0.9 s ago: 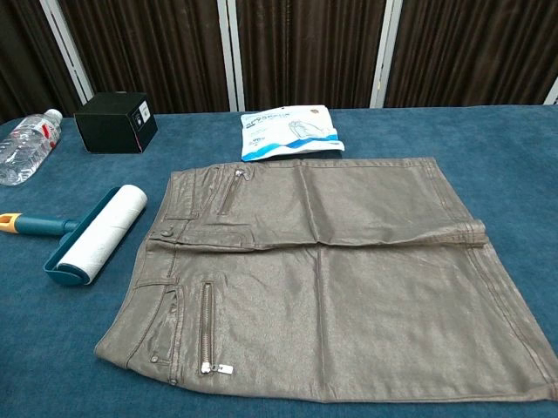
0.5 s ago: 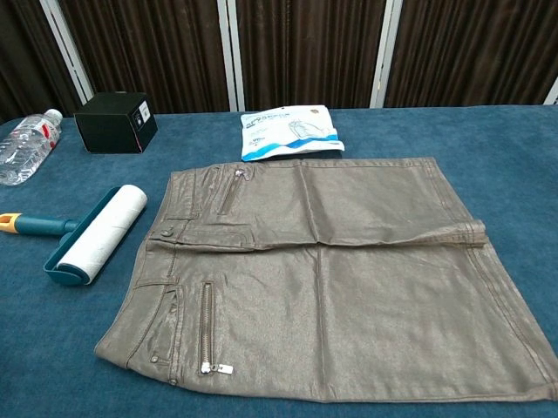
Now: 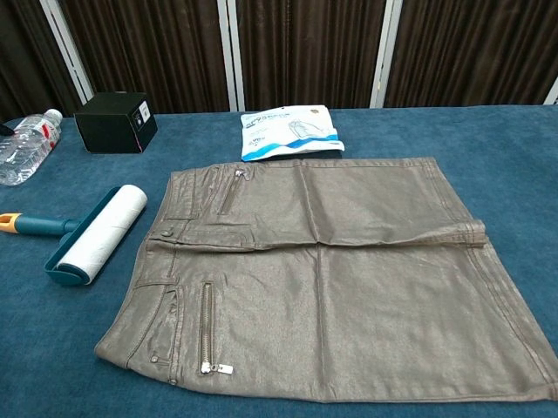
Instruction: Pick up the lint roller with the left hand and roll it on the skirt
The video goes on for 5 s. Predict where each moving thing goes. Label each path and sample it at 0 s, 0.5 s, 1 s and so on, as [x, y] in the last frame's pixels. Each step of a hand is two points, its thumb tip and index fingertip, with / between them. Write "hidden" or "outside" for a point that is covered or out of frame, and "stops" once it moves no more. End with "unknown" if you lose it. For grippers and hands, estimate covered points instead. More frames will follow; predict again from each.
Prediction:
teal and white lint roller: [85, 232] [85, 232] [85, 232] [86, 230] [95, 214] [127, 184] [170, 180] [219, 204] [294, 231] [342, 250] [309, 238]
five-fingered robot hand: [0, 187]/[14, 133] [37, 229]/[64, 187] [44, 237]/[68, 204] [49, 237]/[67, 212] [56, 208]/[70, 190] [88, 165]/[103, 149] [135, 157]/[151, 141] [186, 178]/[200, 164] [258, 203]/[271, 188] [302, 220]/[316, 204] [268, 211]/[283, 196]

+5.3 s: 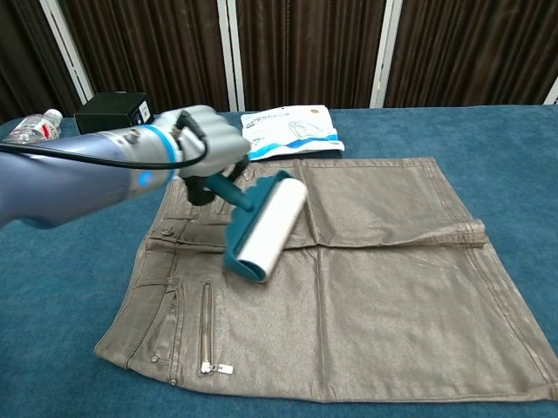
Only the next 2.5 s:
teal and white lint roller: [255, 216] [173, 202] [251, 216] [320, 237] [282, 229] [187, 210]
five-fingered robot hand: [214, 193]/[231, 179] [133, 184]/[150, 169] [209, 198]/[225, 182] [276, 216]/[293, 199] [240, 203]/[259, 187] [144, 187]/[162, 172]

